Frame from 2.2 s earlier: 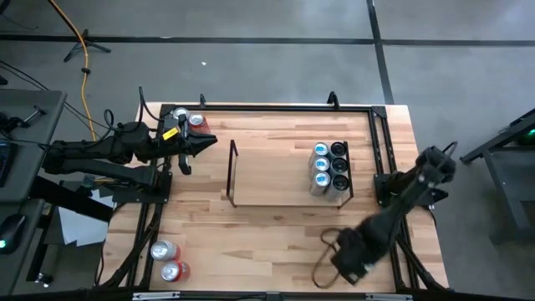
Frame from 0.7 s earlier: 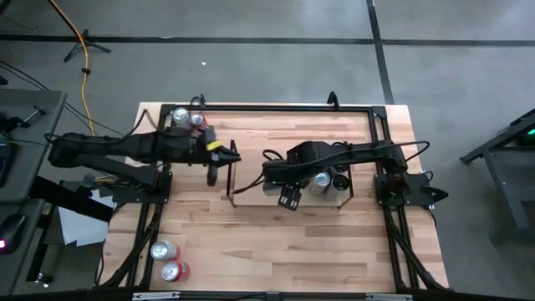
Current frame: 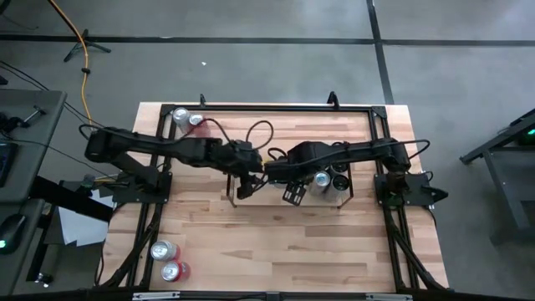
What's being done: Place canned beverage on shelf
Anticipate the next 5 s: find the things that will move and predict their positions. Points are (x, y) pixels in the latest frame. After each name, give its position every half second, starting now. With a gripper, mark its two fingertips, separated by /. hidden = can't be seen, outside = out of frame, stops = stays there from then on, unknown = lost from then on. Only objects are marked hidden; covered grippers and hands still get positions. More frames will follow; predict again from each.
silver and blue can: (278, 178) hidden hidden hidden hidden hidden (297, 180) (296, 183) (296, 186) (297, 191) (299, 194)
robot's left gripper: (264, 174)/(264, 181) (275, 177)/(276, 184) (279, 183)/(279, 187) (284, 184)/(284, 184) (280, 181)/(280, 181) (270, 170)/(270, 170) (250, 138)/(250, 138) (231, 137)/(231, 137) (232, 144)/(232, 144) (235, 150)/(235, 150) (235, 152)/(235, 152)
robot's right gripper: (297, 187)/(303, 175) (296, 190)/(302, 179) (296, 190)/(302, 179) (294, 192)/(301, 179) (296, 190)/(302, 176) (291, 186)/(298, 172) (284, 175)/(291, 162) (294, 163)/(295, 162) (293, 169)/(293, 169) (300, 178)/(300, 178) (293, 180)/(293, 180)

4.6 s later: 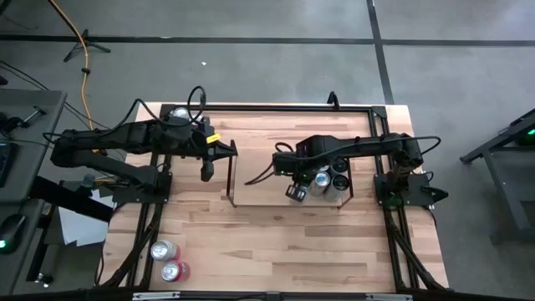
silver and blue can: (298, 191) (299, 194) (300, 195) (302, 196) (309, 196) (315, 197) (321, 197) stops
robot's left gripper: (235, 151)/(235, 151) (235, 152)/(235, 152) (235, 151)/(235, 151) (235, 151)/(235, 151) (235, 151)/(235, 151) (235, 151)/(235, 151) (235, 151)/(235, 151) (235, 151)/(235, 151) (227, 159)/(227, 159) stops
robot's right gripper: (301, 180)/(301, 180) (289, 183)/(289, 183) (285, 189)/(285, 189) (287, 189)/(287, 189) (298, 189)/(298, 189) (306, 189)/(306, 189) (311, 188)/(311, 188) (314, 186)/(314, 186) (294, 169)/(294, 169) (284, 157)/(284, 157) (273, 156)/(273, 156)

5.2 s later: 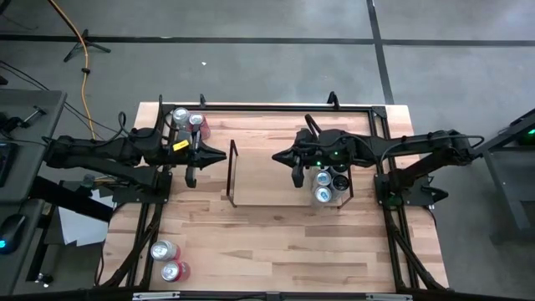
red soda can: (200, 127) (200, 127) (200, 127) (200, 127) (200, 127) (203, 129) (209, 123) (223, 99) (255, 145) (274, 174) (274, 176)
robot's left gripper: (226, 155)/(226, 155) (226, 149)/(226, 150) (206, 107)/(214, 115) (187, 112)/(202, 117) (191, 115)/(206, 119) (194, 125)/(208, 129) (198, 124)/(209, 128) (212, 95)/(222, 102) (251, 134)/(257, 147) (267, 166)/(269, 179) (269, 165)/(271, 179)
robot's right gripper: (273, 156)/(273, 156) (273, 157)/(273, 157) (274, 155)/(274, 155) (274, 154)/(274, 154) (275, 155)/(275, 155) (275, 155)/(275, 155) (275, 155)/(275, 155) (273, 146)/(273, 146) (297, 109)/(297, 109) (304, 111)/(304, 111) (305, 112)/(305, 112)

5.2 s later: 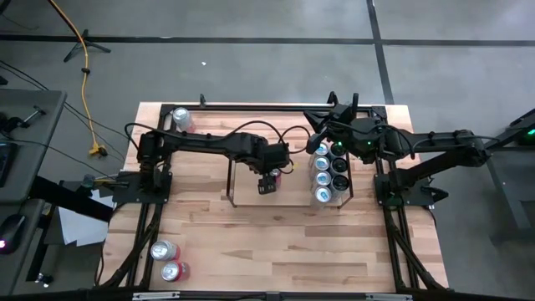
red soda can: (274, 176) (274, 176) (274, 176) (273, 176) (276, 175) (284, 173) (293, 171) (297, 170) (301, 169) (304, 168) (304, 165)
robot's left gripper: (269, 165)/(272, 180) (268, 160)/(272, 178) (253, 151)/(257, 171) (253, 165)/(254, 176) (260, 178)/(260, 178) (278, 172)/(278, 172) (287, 172)/(287, 172) (285, 169)/(285, 169) (293, 174)/(293, 174) (301, 178)/(301, 178) (304, 176)/(304, 176)

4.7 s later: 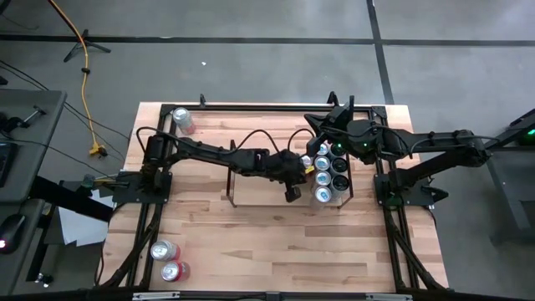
robot's left gripper: (305, 180)/(305, 180) (303, 171)/(303, 171) (301, 170)/(301, 170) (265, 156)/(265, 156) (234, 149)/(234, 149) (223, 142)/(223, 146) (219, 175)/(207, 195) (170, 242)/(165, 261) (167, 260)/(165, 283) (172, 260)/(170, 282) (177, 260)/(176, 280)
robot's right gripper: (306, 115)/(306, 115) (306, 115)/(306, 115) (306, 115)/(306, 115) (306, 115)/(306, 115) (296, 128)/(296, 128) (295, 132)/(295, 132) (295, 132)/(295, 132) (296, 127)/(296, 127) (300, 121)/(300, 121) stops

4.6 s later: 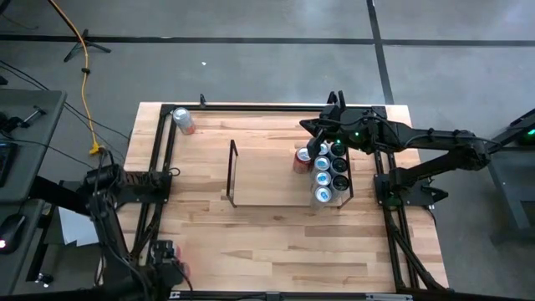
red soda can: (176, 271) hidden hidden hidden (252, 164) (259, 145) (254, 138) stops
robot's left gripper: (175, 260)/(173, 281) (177, 260)/(176, 281) (176, 262)/(175, 278) (204, 203)/(205, 220) (244, 153)/(248, 168) (255, 133)/(261, 146) (248, 129)/(253, 140) stops
robot's right gripper: (301, 122)/(301, 122) (301, 122)/(301, 122) (300, 123)/(300, 123) (300, 123)/(300, 123) (300, 121)/(300, 121) (293, 136)/(293, 136) (290, 135)/(290, 135) (288, 129)/(288, 129) stops

